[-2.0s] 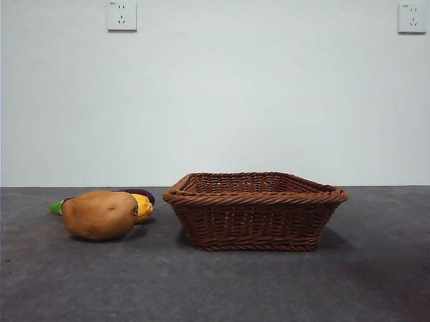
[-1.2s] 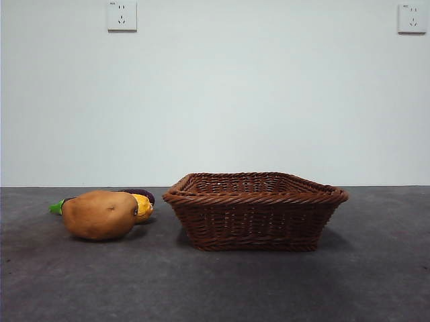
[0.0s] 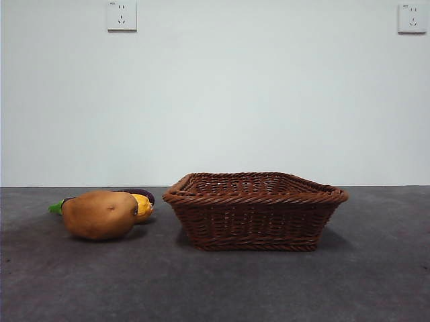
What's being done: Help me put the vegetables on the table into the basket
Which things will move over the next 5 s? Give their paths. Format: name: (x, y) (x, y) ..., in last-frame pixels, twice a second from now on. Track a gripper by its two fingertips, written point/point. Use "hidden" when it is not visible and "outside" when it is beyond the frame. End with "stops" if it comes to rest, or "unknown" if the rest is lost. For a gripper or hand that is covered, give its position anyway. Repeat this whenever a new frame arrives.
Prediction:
brown wicker basket: (256, 210) (256, 210) (256, 210) (257, 210) (263, 209) (289, 108) (328, 29) (335, 20) (337, 11) stops
left gripper: outside outside outside outside (62, 26)/(34, 65) (73, 42)/(49, 58) (137, 123)/(116, 124) (138, 189)/(123, 180) (143, 199)/(129, 190) (142, 216)/(130, 206) (143, 210)/(136, 205)
right gripper: outside outside (290, 109)/(344, 136) (276, 182)/(324, 193) (288, 191)/(301, 192) (307, 85)/(315, 83) outside outside outside outside outside

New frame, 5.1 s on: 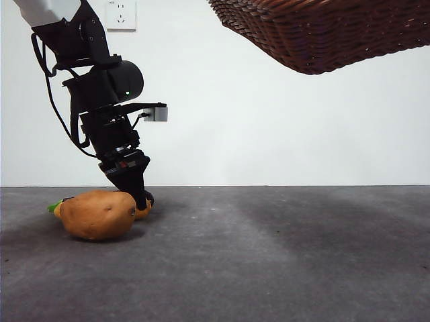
brown wicker basket: (337, 12) (336, 19) (335, 113) (327, 149) (320, 150) (318, 122) (318, 73) (335, 53) (339, 51) (339, 51) (350, 59)
yellow corn cob: (104, 208) (114, 180) (93, 48) (216, 57) (306, 114) (310, 106) (315, 71) hidden hidden hidden hidden
brown potato: (99, 215) (99, 215) (99, 215) (99, 215) (99, 215) (99, 215) (99, 215) (99, 215) (99, 215) (98, 217) (91, 193)
left gripper: (143, 209)/(136, 205) (154, 181)/(146, 178) outside (378, 78)/(346, 82) (385, 101)/(348, 100) (289, 86)/(259, 91) (120, 33)/(105, 55) (102, 141)/(91, 145) (108, 202)/(96, 197) (108, 218)/(99, 212) (106, 190)/(92, 186)
right gripper: outside outside (355, 117)/(364, 115) (358, 118)/(367, 117) (359, 120)/(368, 119) (352, 95)/(361, 94) (341, 51)/(350, 50) (363, 29)/(371, 28) (368, 23)/(376, 23) (368, 23)/(376, 22) (377, 31)/(386, 30)

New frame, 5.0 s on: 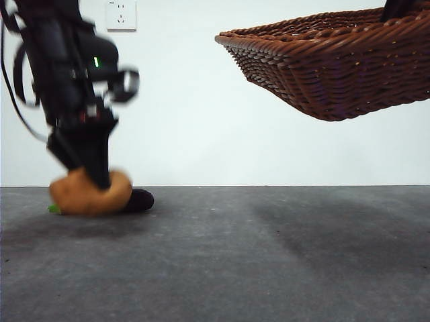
brown wicker basket: (351, 60) (343, 121) (292, 116) (297, 125) (304, 133) (311, 131) (309, 129) (307, 127) (311, 160) (281, 146) (279, 144)
yellow corn cob: hidden (344, 122) (287, 113) (297, 124) (314, 134) (321, 133) (321, 133) (318, 132) hidden (282, 134) (280, 134)
brown potato: (91, 192) (135, 2) (246, 67) (249, 101) (251, 106) (265, 107) (264, 107) (263, 105) (257, 133) (225, 107) (223, 107)
purple eggplant: (103, 203) (103, 203) (103, 203) (103, 203) (103, 203) (103, 203) (103, 203) (96, 204) hidden (200, 22) hidden
left gripper: (105, 188)/(91, 184) outside (264, 61)/(224, 76) (245, 69)/(193, 84) (135, 58)/(110, 58) (115, 187)/(108, 182) (127, 206)/(119, 199) (121, 209)/(116, 203) outside (227, 46)/(216, 43) (234, 115)/(220, 113)
right gripper: (378, 31)/(386, 30) (366, 94)/(375, 93) (321, 88)/(330, 88) (320, 94)/(329, 93) (321, 99)/(331, 98) (328, 99)/(337, 96) (326, 97)/(335, 94) (325, 95)/(334, 93) (322, 127)/(332, 125) (297, 108)/(307, 108) (295, 108)/(305, 108)

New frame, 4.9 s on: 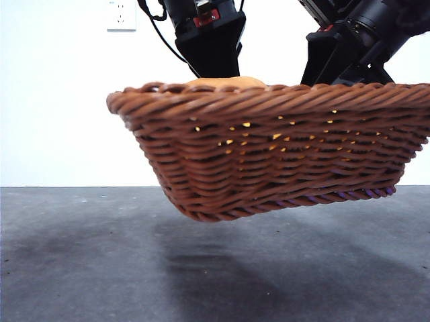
brown wicker basket: (279, 146) (281, 136) (357, 91) (369, 201) (367, 211) stops
yellow corn cob: (281, 135) (279, 132) (364, 89) (383, 198) hidden hidden hidden hidden hidden hidden hidden
brown potato: (225, 107) (219, 105) (327, 74) (346, 189) (351, 193) stops
purple eggplant: hidden hidden hidden (353, 188) (356, 201) stops
right gripper: (296, 109)/(306, 109) (295, 106)/(305, 106) (386, 66)/(394, 66) (397, 170)/(405, 170) (401, 192)/(409, 191) (407, 109)/(427, 114) outside outside outside outside outside

